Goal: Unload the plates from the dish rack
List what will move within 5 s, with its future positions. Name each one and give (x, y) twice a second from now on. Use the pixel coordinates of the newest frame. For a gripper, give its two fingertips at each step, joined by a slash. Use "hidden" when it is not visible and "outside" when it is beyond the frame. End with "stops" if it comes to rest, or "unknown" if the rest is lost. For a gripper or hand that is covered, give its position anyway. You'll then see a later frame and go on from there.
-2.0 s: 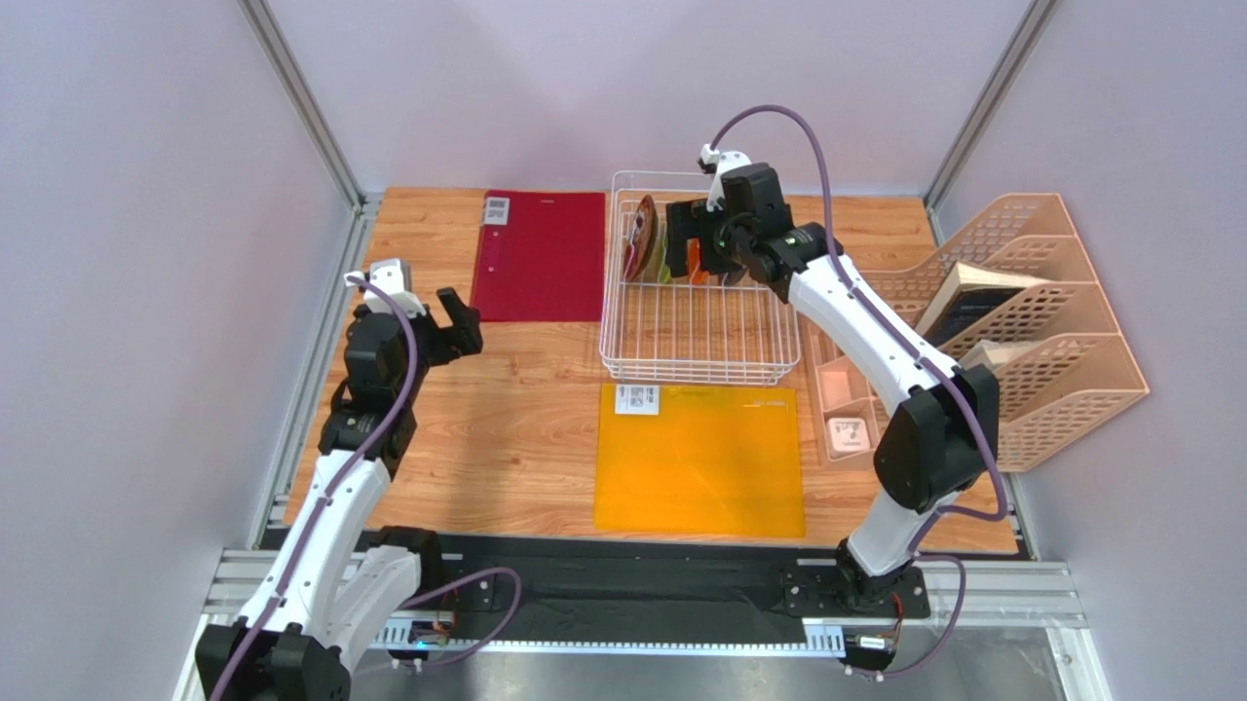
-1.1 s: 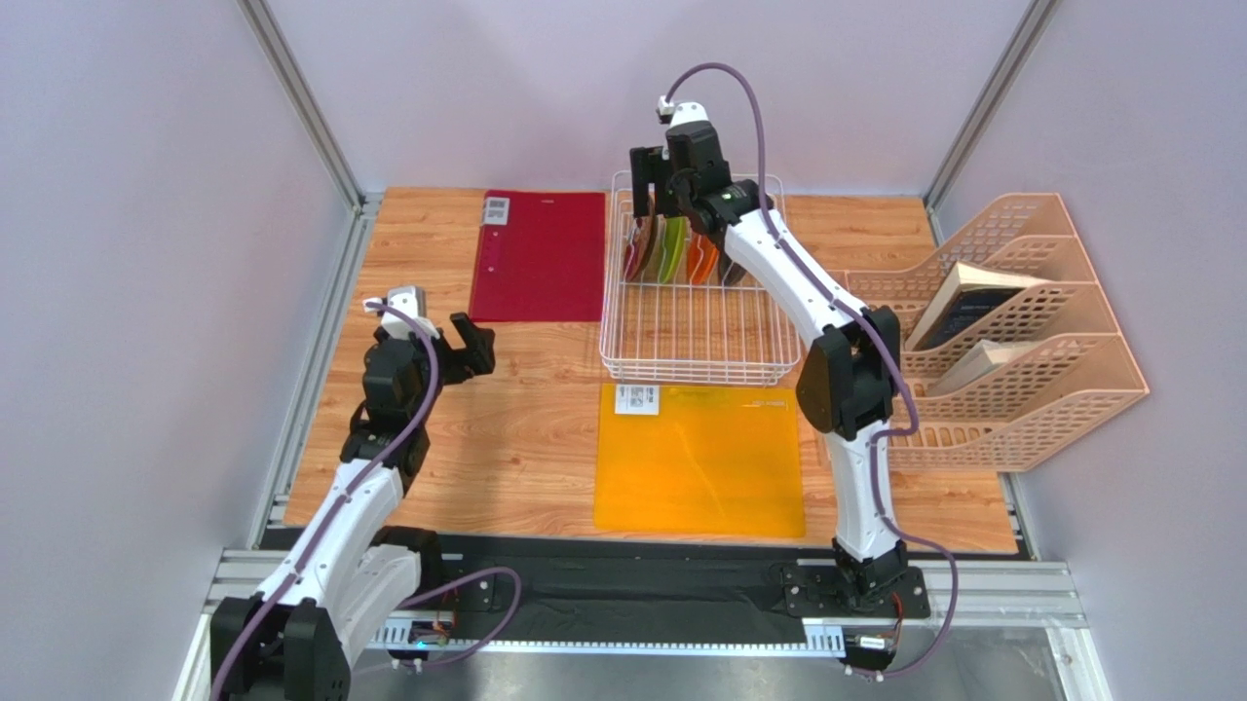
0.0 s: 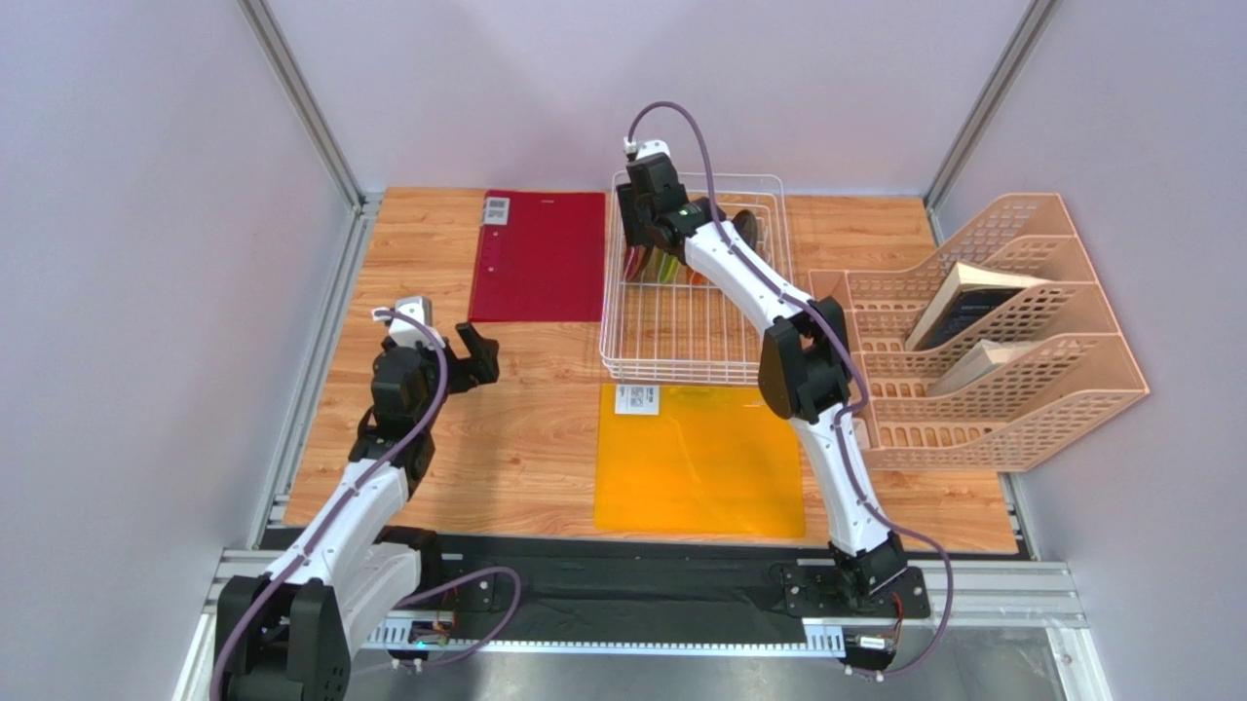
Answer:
dark red floral plate: (641, 238) (633, 241) (626, 245) hidden (643, 290) (608, 296) (595, 298) (565, 316) (524, 389) stops
robot's left gripper: (447, 349)/(494, 341) (448, 351)/(495, 343) (450, 354)/(497, 346) (470, 338)/(516, 335) (518, 307)/(554, 305) (559, 292)/(579, 289) (577, 291)/(577, 291) (544, 300)/(544, 300) (499, 382)/(499, 382) (495, 385)/(496, 385) (488, 389)/(495, 386)
robot's right gripper: (637, 233)/(660, 228) (643, 228)/(645, 228) (644, 233)/(646, 232) (683, 197)/(686, 196) (678, 266)/(681, 266) (629, 274)/(631, 274) (616, 289)/(618, 289) (611, 264)/(646, 260) (660, 205)/(702, 207) (661, 205)/(701, 206) (668, 226)/(695, 225)

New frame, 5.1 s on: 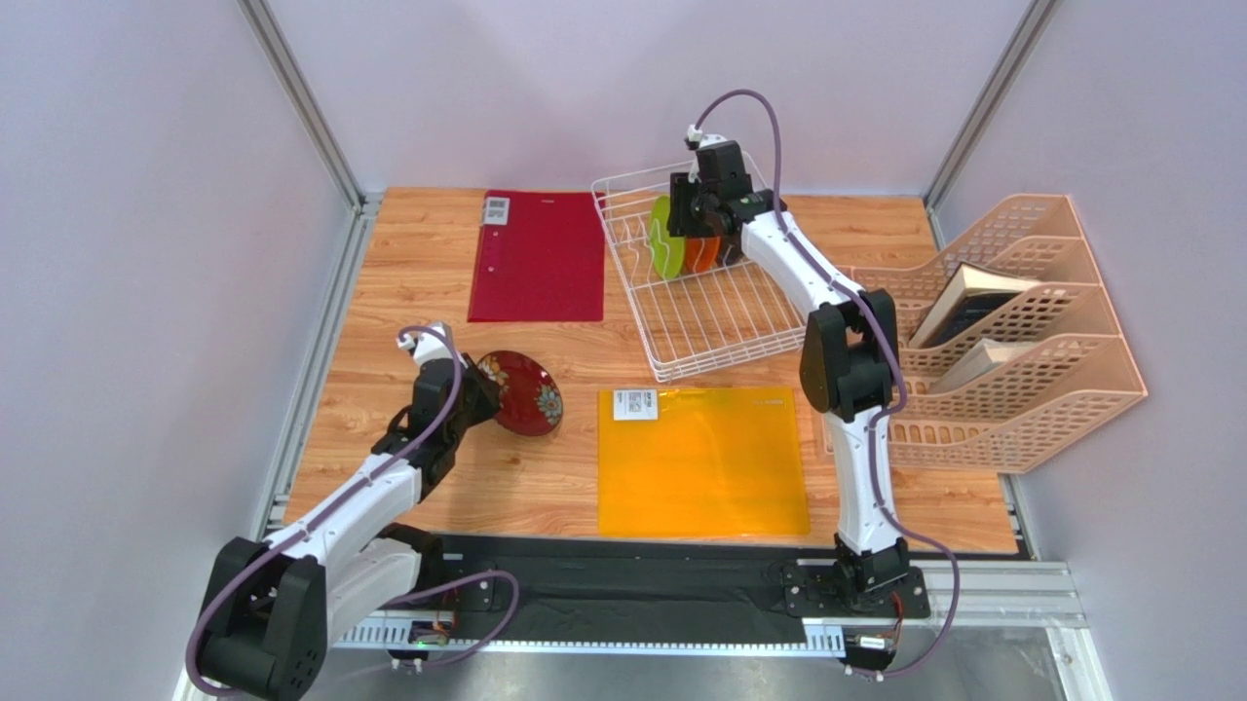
lime green plate: (666, 236) (663, 236) (666, 233) (669, 234) (623, 262) (597, 275) (591, 285) (574, 300) (567, 305) (558, 317) (521, 366)
robot's left gripper: (488, 388)/(495, 385) (469, 413)/(493, 403) (457, 425)/(495, 409) (442, 396)/(490, 377) (502, 344)/(542, 335) (522, 318)/(558, 311) (517, 311)/(551, 305) (534, 303)/(550, 300) (540, 290)/(550, 289) (542, 289)/(542, 289) (494, 351)/(494, 351)
robot's right gripper: (670, 228)/(690, 227) (676, 233)/(681, 232) (674, 236)/(678, 235) (708, 211)/(712, 210) (651, 261)/(654, 260) (620, 266)/(622, 266) (618, 279)/(620, 279) (604, 291)/(605, 291) (588, 299)/(590, 299) (583, 300)/(595, 300) (620, 270)/(647, 267)

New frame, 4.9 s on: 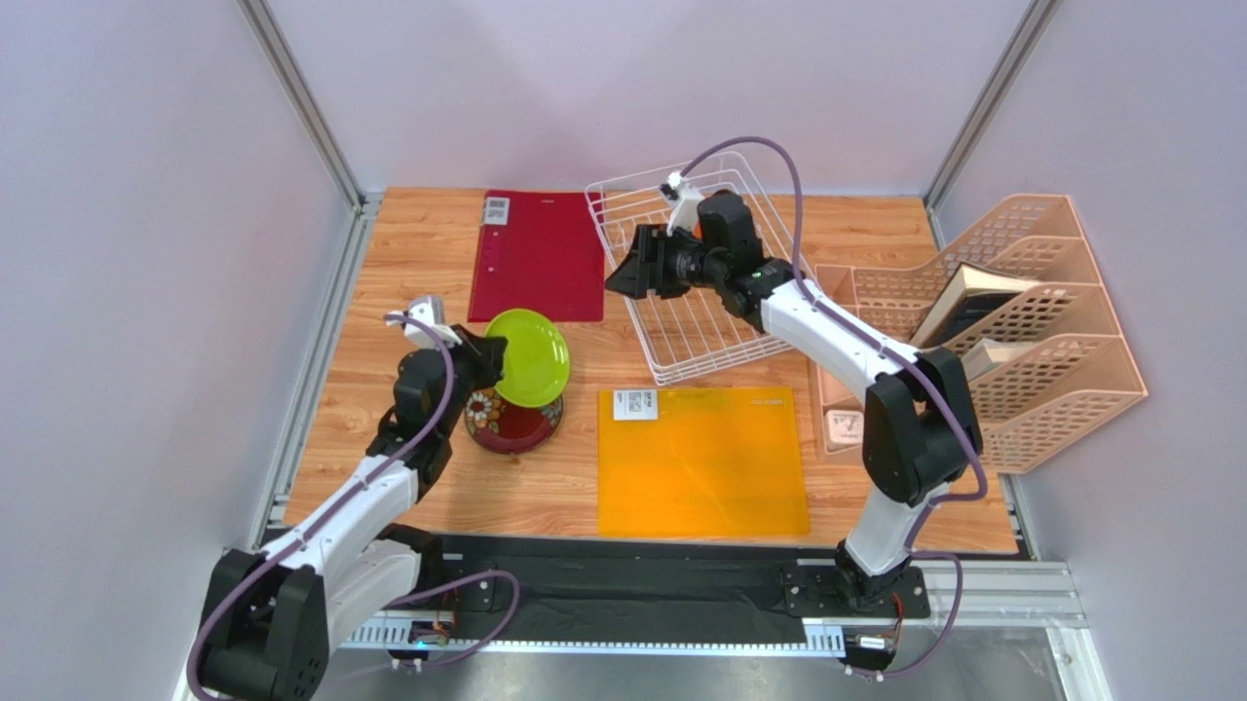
lime green plate: (524, 358) (513, 391) (512, 401) stops
orange plate: (696, 230) (696, 230) (696, 230) (696, 230) (694, 232) (692, 232) (702, 227) (669, 230) (607, 268) (580, 285) (574, 295)
robot's left gripper: (502, 338)/(502, 338) (487, 376)/(487, 376) (475, 393)/(490, 386) (456, 403)/(488, 388) (457, 392)/(490, 377) (464, 382)/(496, 369) (467, 381)/(500, 369) (476, 360)/(520, 349) (526, 317)/(560, 310) (552, 291)/(563, 288) (553, 297)/(553, 297)
robot's right gripper: (608, 284)/(633, 280) (646, 252)/(676, 251) (669, 234)/(701, 232) (677, 225)/(710, 223) (702, 225)/(731, 222) (712, 233)/(713, 233) (717, 234)/(719, 234) (719, 220)/(721, 220) (626, 277)/(627, 277) (604, 288)/(605, 288) (588, 292)/(610, 291)

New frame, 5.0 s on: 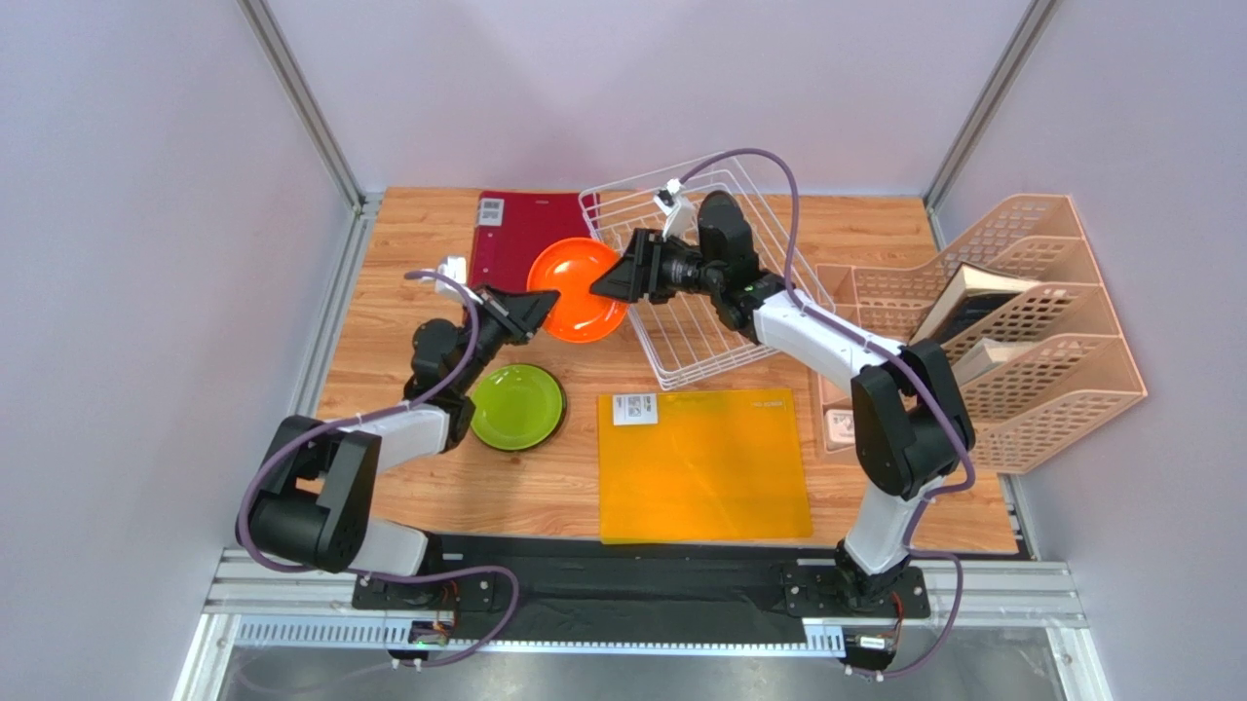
orange plate: (579, 290) (528, 339) (509, 384) (506, 396) (514, 403) stops
dark teal plate: (721, 230) (721, 230) (721, 230) (721, 230) (719, 230) (717, 227) (713, 225) (713, 229) (724, 225) (727, 204) (669, 253)
robot's left gripper: (556, 291)/(556, 291) (503, 341)/(503, 341) (482, 398)/(482, 398) (475, 406)/(486, 401) (461, 416)/(493, 402) (455, 403)/(490, 389) (455, 403)/(489, 389) (457, 405)/(492, 391) (457, 397)/(492, 383) (463, 371)/(502, 359) (493, 341)/(533, 333)
robot's right gripper: (591, 288)/(609, 288) (632, 269)/(667, 267) (685, 205)/(728, 205) (709, 220)/(750, 222) (720, 212)/(757, 214) (736, 224)/(741, 224) (729, 223)/(732, 223) (731, 234)/(734, 233) (743, 226)/(745, 226) (754, 204)/(757, 204) (698, 254)/(700, 254)

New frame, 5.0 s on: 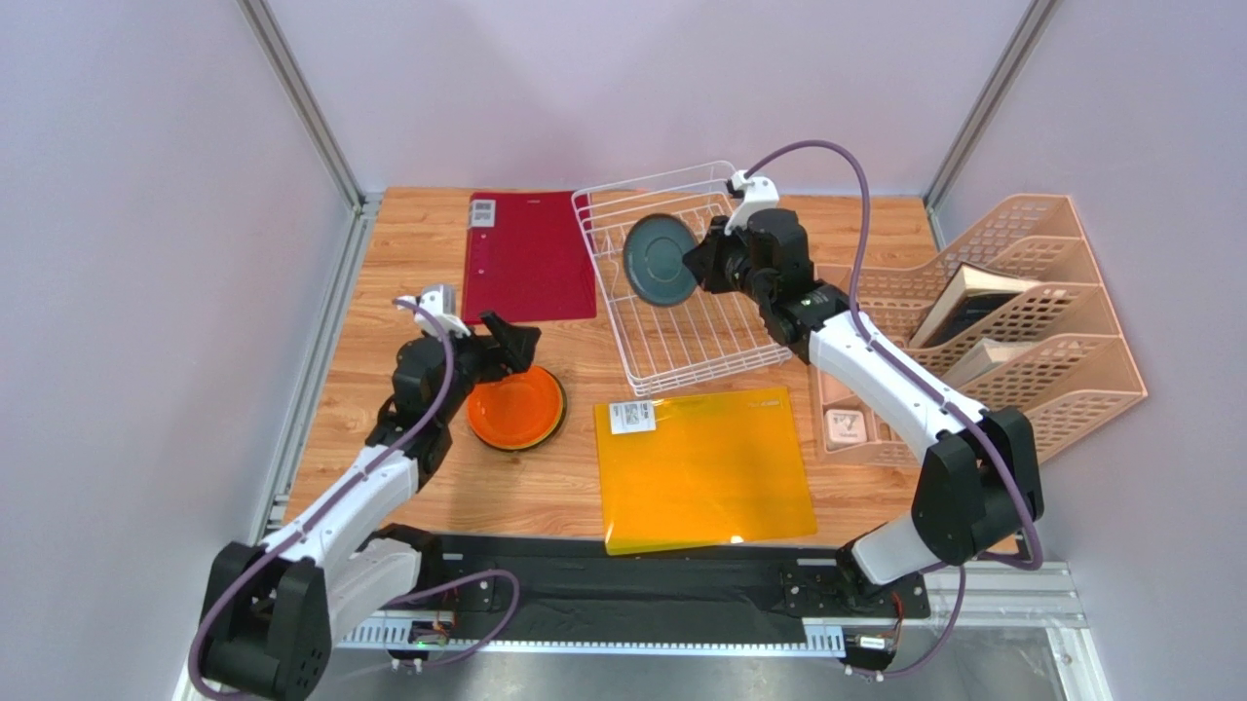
dark teal plate: (662, 259) (611, 279) (590, 284) (586, 286) (565, 321) (522, 359) (509, 380) (510, 388) (511, 397) stops
robot's left gripper: (499, 336)/(537, 329) (530, 299)/(562, 294) (555, 297)/(577, 292) (563, 282)/(563, 282) (532, 317)/(532, 317) (495, 361)/(495, 361) (482, 383)/(482, 383) (483, 389)/(484, 388) (472, 405)/(484, 400) (456, 410)/(485, 399) (427, 354)/(470, 346)
robot's right gripper: (689, 259)/(691, 258) (642, 276)/(644, 276) (619, 283)/(620, 282) (616, 280)/(617, 280) (593, 287)/(608, 285) (628, 269)/(646, 268) (652, 257)/(670, 257) (655, 260)/(674, 261) (657, 261)/(676, 261) (662, 259)/(682, 259) (693, 261)/(735, 258)

